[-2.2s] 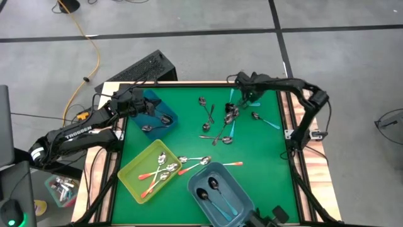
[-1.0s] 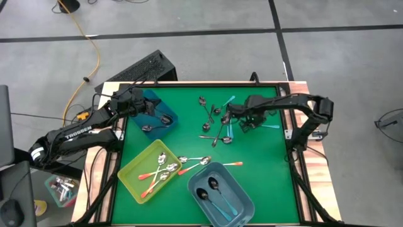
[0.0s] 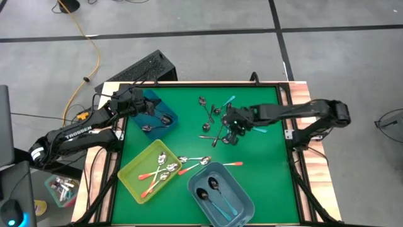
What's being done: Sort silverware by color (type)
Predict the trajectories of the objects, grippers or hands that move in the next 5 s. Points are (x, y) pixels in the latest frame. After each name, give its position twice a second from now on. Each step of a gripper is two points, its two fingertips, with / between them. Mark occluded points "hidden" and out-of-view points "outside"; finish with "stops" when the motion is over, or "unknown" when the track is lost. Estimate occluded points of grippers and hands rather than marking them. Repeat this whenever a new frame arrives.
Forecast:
gray-blue plastic bin: (221, 195) (221, 195) (221, 195) (221, 195) (221, 195) (221, 195) (223, 193) (234, 187) (244, 183) (258, 187) (272, 190)
teal-handled spoon: (213, 204) (213, 204) (213, 204) (213, 204) (213, 204) (213, 204) (215, 202) (225, 190) (234, 184) (248, 188) (261, 192)
teal-handled spoon: (223, 195) (223, 195) (223, 195) (223, 195) (223, 195) (223, 195) (225, 194) (237, 187) (248, 184) (262, 189) (276, 193)
robot's right gripper: (230, 127)/(230, 127) (226, 159)/(226, 159) (237, 179)/(237, 179) (228, 167)/(228, 167) (238, 171)/(238, 171) (237, 172)/(237, 172) (231, 182)/(231, 182) (240, 178)/(240, 178) (262, 186)/(262, 186) (290, 202)/(290, 202) (308, 195)/(308, 195)

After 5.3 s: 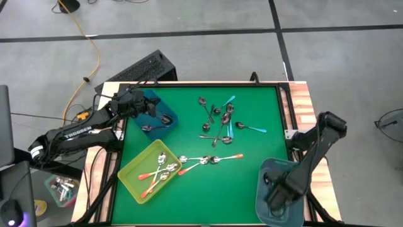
teal-handled spoon: (251, 127) (251, 127) (251, 127) (251, 127) (251, 127) (251, 127) (248, 125) (246, 121) (258, 122) (265, 148) (271, 188)
robot's left gripper: (160, 99)/(160, 99) (162, 102)/(162, 102) (164, 105)/(165, 106) (163, 104)/(165, 106) (163, 104)/(165, 106) (163, 104)/(165, 106) (162, 104)/(164, 105) stops
robot's right gripper: (291, 185)/(291, 185) (247, 132)/(248, 130) (239, 122)/(243, 113) (241, 125)/(246, 118) (244, 128)/(248, 121) (248, 129)/(251, 125) (246, 127)/(246, 127) (233, 109)/(233, 109) (253, 107)/(253, 107) (264, 139)/(264, 139) (268, 183)/(268, 183)

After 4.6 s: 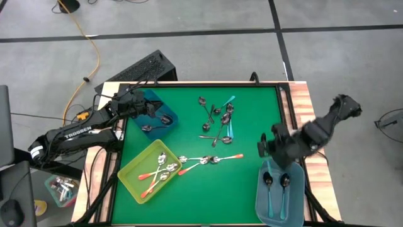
teal-handled spoon: (266, 155) (273, 197) (268, 199) (264, 194) (261, 190) stops
robot's right gripper: (265, 148)/(265, 148) (269, 186)/(269, 186) (282, 196)/(282, 196) (277, 193)/(277, 193) (273, 194)/(273, 194) (272, 194)/(275, 193) (273, 186)/(279, 184) (257, 162)/(261, 160) (251, 131)/(255, 129) (235, 112)/(239, 108) (213, 108)/(216, 104)

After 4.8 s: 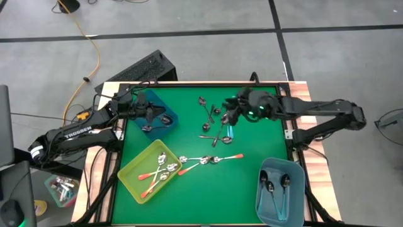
robot's right gripper: (222, 105)/(226, 101) (204, 112)/(207, 108) (205, 131)/(207, 126) (206, 132)/(207, 127) (215, 142)/(215, 137) (215, 142)/(216, 137) (217, 139)/(217, 139) (214, 136)/(214, 136) (207, 125)/(207, 125) (211, 129)/(212, 129) (219, 139)/(221, 134)

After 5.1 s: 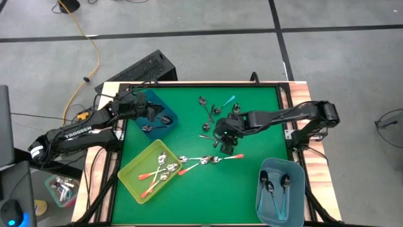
robot's left gripper: (162, 107)/(164, 108) (162, 107)/(164, 108) (162, 107)/(164, 108) (162, 107)/(164, 108) (162, 107)/(164, 108) (163, 110)/(165, 111) (164, 114)/(165, 115) (164, 115)/(164, 117) (149, 103)/(149, 106) (144, 100)/(144, 103) (145, 101)/(145, 103)
robot's right gripper: (220, 140)/(222, 134) (222, 141)/(224, 134) (224, 147)/(225, 140) (224, 149)/(225, 141) (228, 144)/(228, 136) (241, 135)/(242, 128) (234, 153)/(236, 146) (217, 164)/(218, 157) (218, 165)/(219, 158) (223, 160)/(223, 154) (223, 161)/(223, 155)

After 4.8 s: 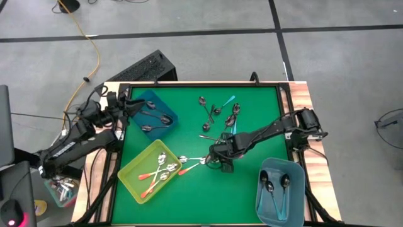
orange-handled silver spoon: hidden hidden (227, 158) (219, 155) (201, 149) (180, 140) (154, 148) (152, 157) (157, 164) stops
robot's right gripper: (222, 159)/(222, 152) (225, 161)/(225, 155) (225, 158)/(225, 156) (220, 158)/(220, 158) (197, 149)/(197, 149) (170, 134)/(170, 134) (148, 146)/(148, 146) (147, 157)/(147, 157) (150, 163)/(150, 163) (154, 161)/(154, 161) (155, 161)/(155, 160)

